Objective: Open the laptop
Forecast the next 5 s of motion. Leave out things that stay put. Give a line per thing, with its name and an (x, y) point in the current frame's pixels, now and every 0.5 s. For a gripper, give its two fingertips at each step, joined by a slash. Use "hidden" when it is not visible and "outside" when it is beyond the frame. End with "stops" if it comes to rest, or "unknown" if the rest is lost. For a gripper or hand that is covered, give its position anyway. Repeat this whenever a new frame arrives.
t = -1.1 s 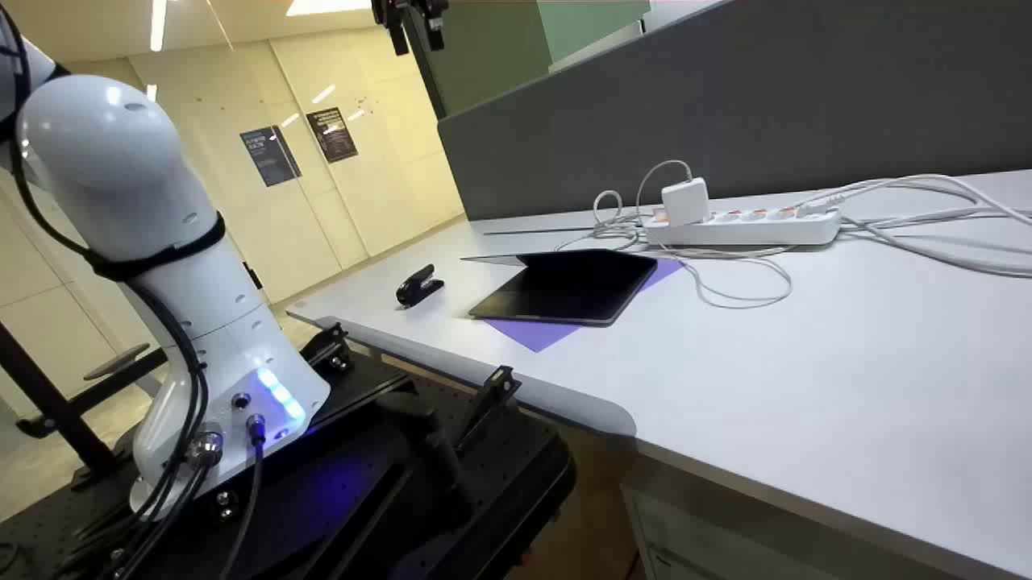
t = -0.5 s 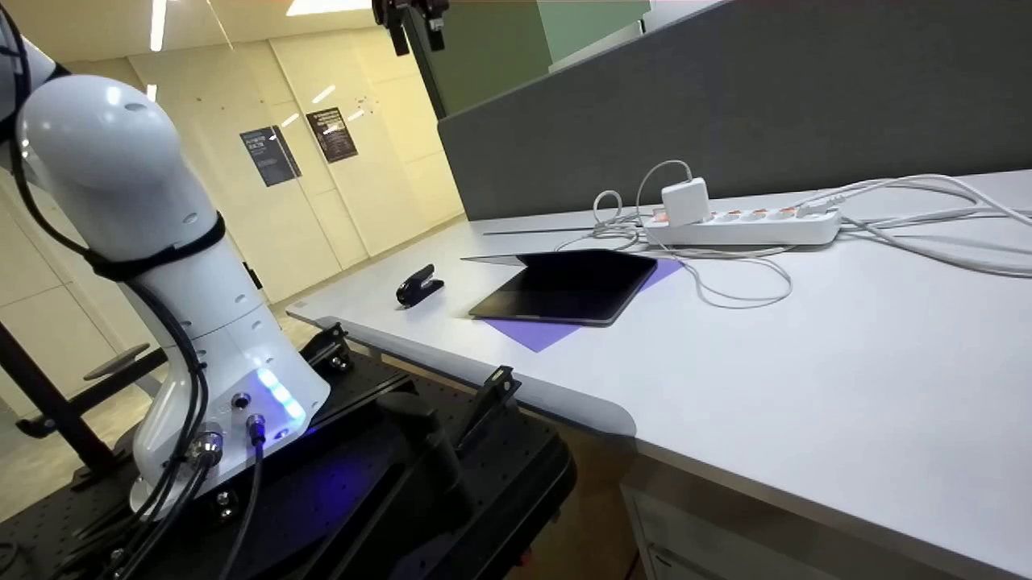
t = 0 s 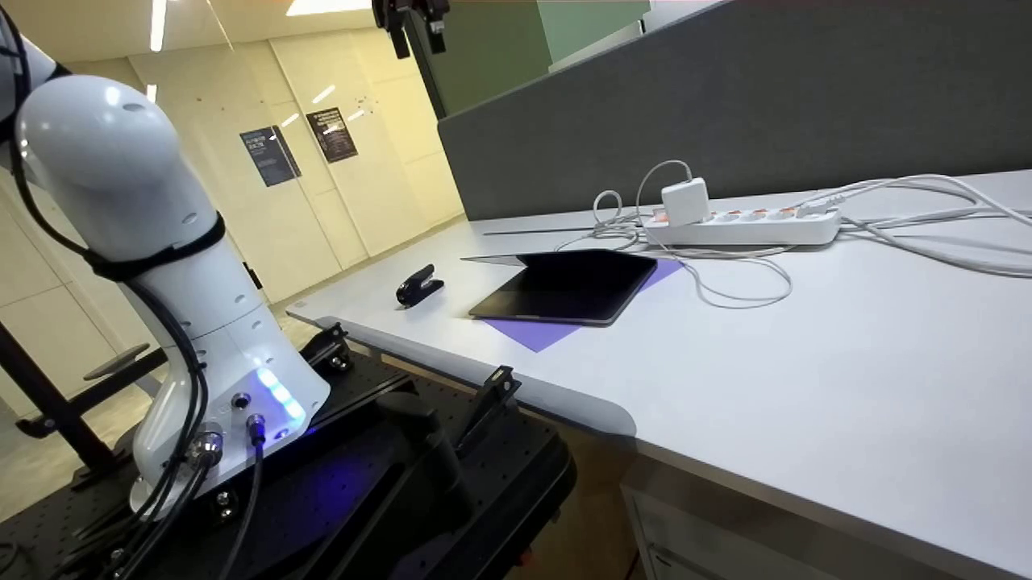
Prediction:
gripper: (440, 52)/(405, 57) (455, 97)/(420, 105) (465, 163)/(430, 169) (494, 205)/(456, 214) (500, 201)/(461, 212) (518, 212)/(478, 225) (532, 242)/(492, 251) (545, 258)/(504, 266) (554, 260)/(514, 269) (557, 262)/(519, 268) (557, 251)/(520, 257)

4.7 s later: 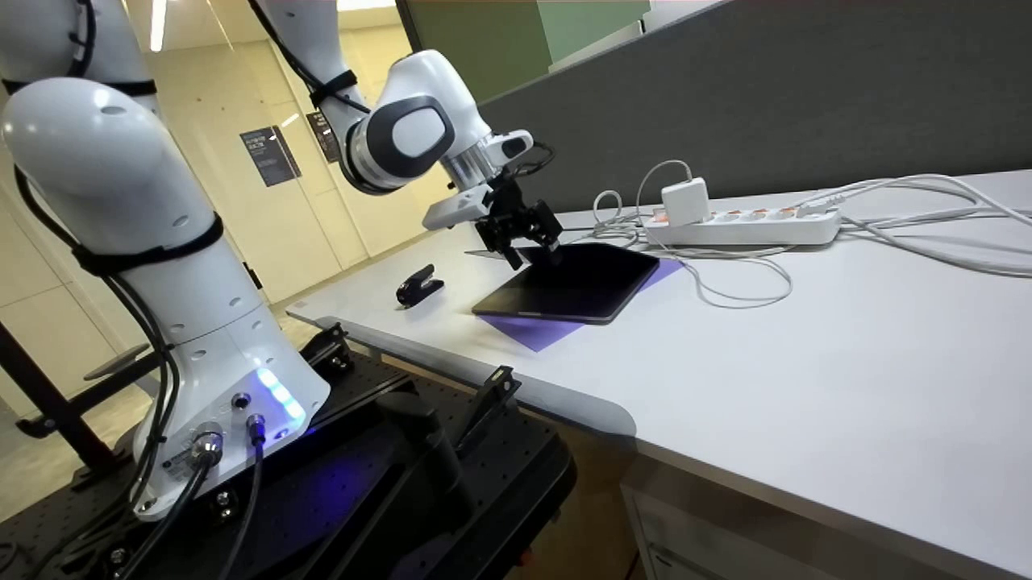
dark grey laptop: (568, 280) (569, 274) (571, 266) (572, 258) (572, 259) (572, 261) (575, 257) (580, 250) (585, 242) (588, 237) (590, 234)
gripper: (557, 258)/(520, 264) (557, 245)/(521, 252) (562, 225)/(526, 233) (570, 204)/(534, 213) (569, 208)/(534, 217) (567, 215)/(532, 223) (562, 217)/(527, 225) (576, 196)/(541, 206) (598, 177)/(561, 188) (610, 167)/(573, 177) (622, 153)/(583, 163)

